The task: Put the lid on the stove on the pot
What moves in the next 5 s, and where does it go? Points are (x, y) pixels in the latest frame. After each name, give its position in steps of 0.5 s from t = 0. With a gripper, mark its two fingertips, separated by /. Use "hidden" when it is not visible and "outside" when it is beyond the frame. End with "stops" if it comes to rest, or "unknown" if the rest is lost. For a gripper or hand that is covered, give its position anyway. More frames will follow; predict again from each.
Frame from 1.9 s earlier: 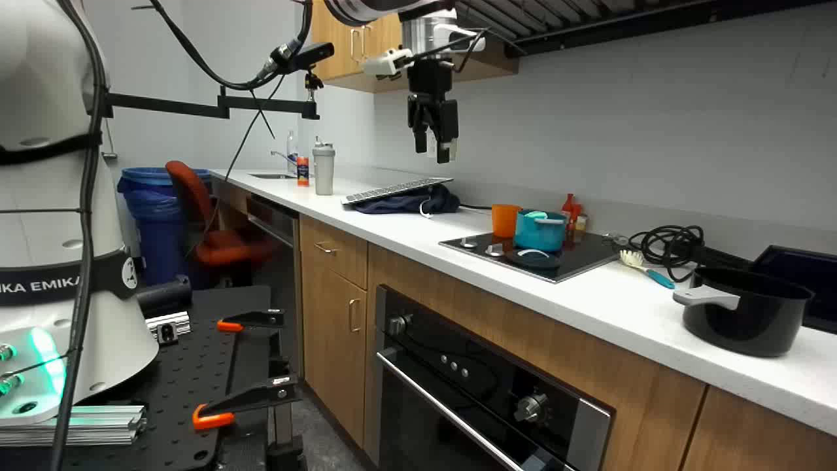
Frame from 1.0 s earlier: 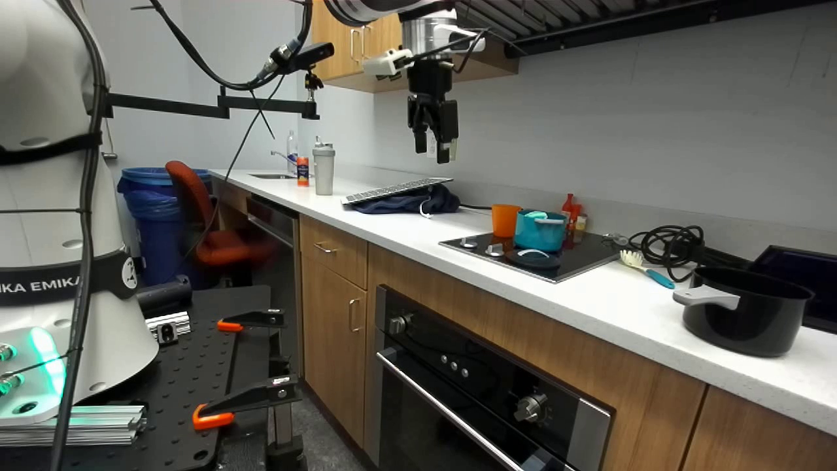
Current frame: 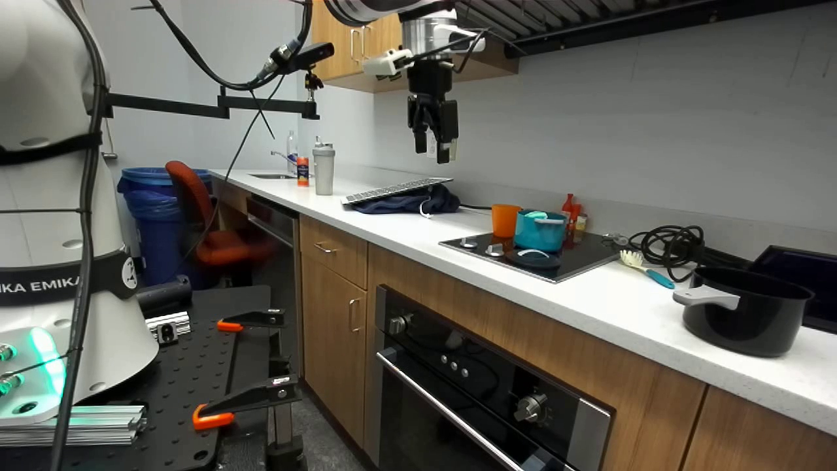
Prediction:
gripper: (444, 162)/(423, 153) (444, 162)/(423, 153) (449, 168)/(428, 158) (485, 198)/(461, 186) (508, 207)/(479, 198) (527, 214)/(496, 206) (536, 232)/(508, 222) (544, 240)/(518, 231) (543, 250)/(523, 240) (544, 256)/(536, 252) (546, 254)/(543, 252)

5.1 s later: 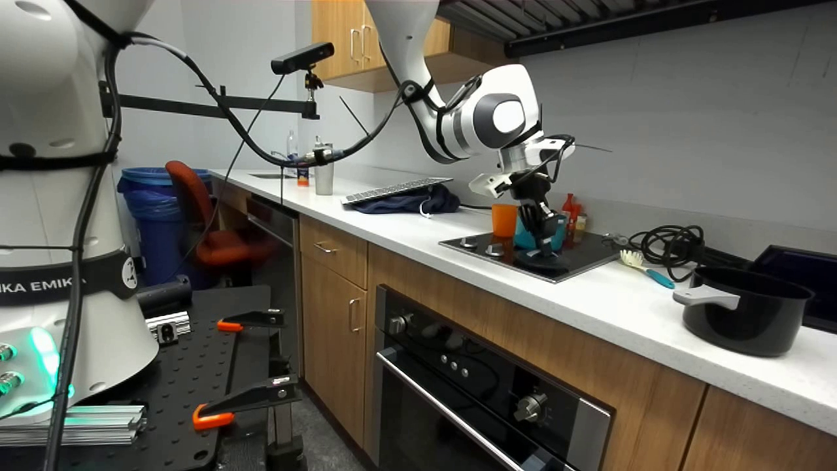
glass pot lid: (540, 259) (557, 226) (572, 219) (564, 207) (549, 201) (545, 205) (548, 210) stops
gripper: (547, 252)/(544, 250) (559, 221)/(555, 221) (578, 212)/(573, 212) (571, 199)/(566, 199) (548, 192)/(544, 192) (546, 198)/(542, 198) (553, 202)/(549, 203) (552, 205)/(547, 205) (558, 200)/(537, 202) (559, 185)/(530, 188) (545, 187)/(516, 192)

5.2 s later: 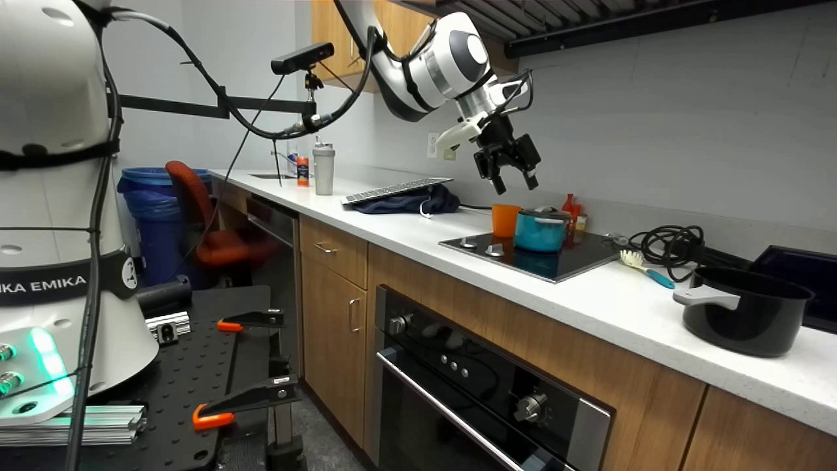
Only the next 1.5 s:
gripper: (534, 187)/(505, 192) (499, 175)/(473, 183) (468, 159)/(449, 169) (459, 156)/(443, 167)

